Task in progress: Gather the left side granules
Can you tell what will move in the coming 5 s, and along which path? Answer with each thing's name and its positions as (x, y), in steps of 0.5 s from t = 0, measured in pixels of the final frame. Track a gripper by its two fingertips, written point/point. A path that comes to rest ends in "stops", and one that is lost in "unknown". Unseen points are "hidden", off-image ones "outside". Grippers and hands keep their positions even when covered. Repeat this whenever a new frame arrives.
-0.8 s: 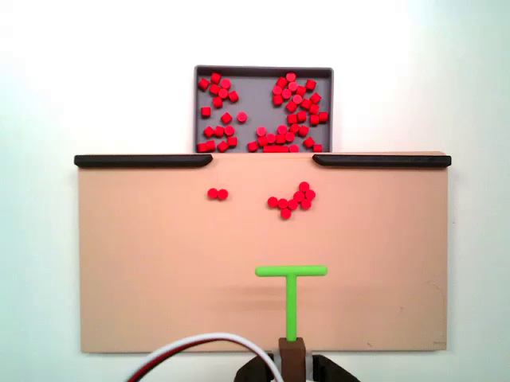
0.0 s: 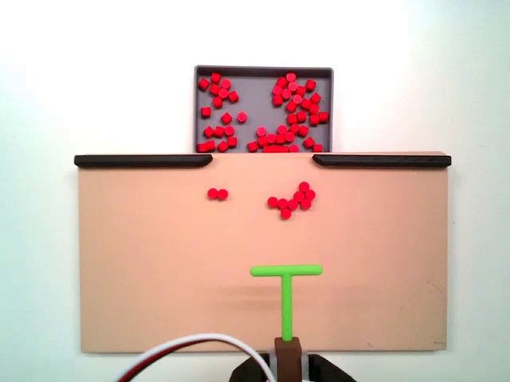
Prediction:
green T-shaped pusher with brown handle: (287, 321) (287, 321) (287, 321) (287, 321) (288, 321) (267, 327) (240, 334) (206, 318) (160, 267) (127, 228) (135, 220)
black robot gripper: (271, 355)/(307, 355) (271, 355)/(307, 355) (271, 355)/(307, 355) (271, 355)/(307, 355) (271, 355)/(307, 356) (240, 353)/(269, 363) (202, 351)/(222, 372) (162, 327)/(175, 354) (117, 269)/(127, 297) (87, 224)/(92, 252) (98, 213)/(102, 239)

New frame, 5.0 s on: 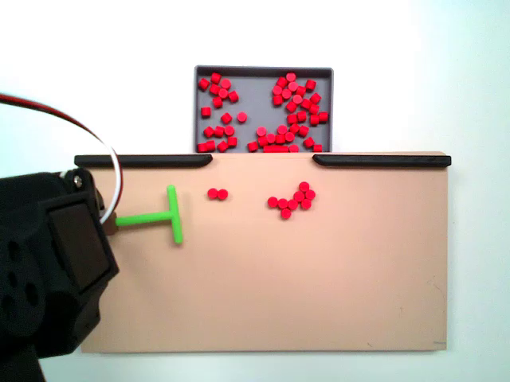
green T-shaped pusher with brown handle: (135, 220) (151, 215) (172, 209) (201, 204) (224, 200) (198, 202) (136, 251) (214, 323) (269, 320) (275, 320) (274, 320)
red cylindrical granule: (213, 193) (213, 193) (220, 192) (244, 188) (265, 186) stops
red cylindrical granule: (223, 194) (223, 194) (230, 194) (247, 196) (265, 195) stops
black robot gripper: (98, 213)/(102, 239) (116, 206)/(119, 232) (141, 199)/(142, 224) (174, 192)/(174, 217) (200, 186)/(199, 212) (170, 191)/(171, 217) (97, 257)/(112, 285) (184, 345)/(216, 362) (251, 352)/(285, 355) (260, 351)/(294, 351) (258, 351)/(292, 351)

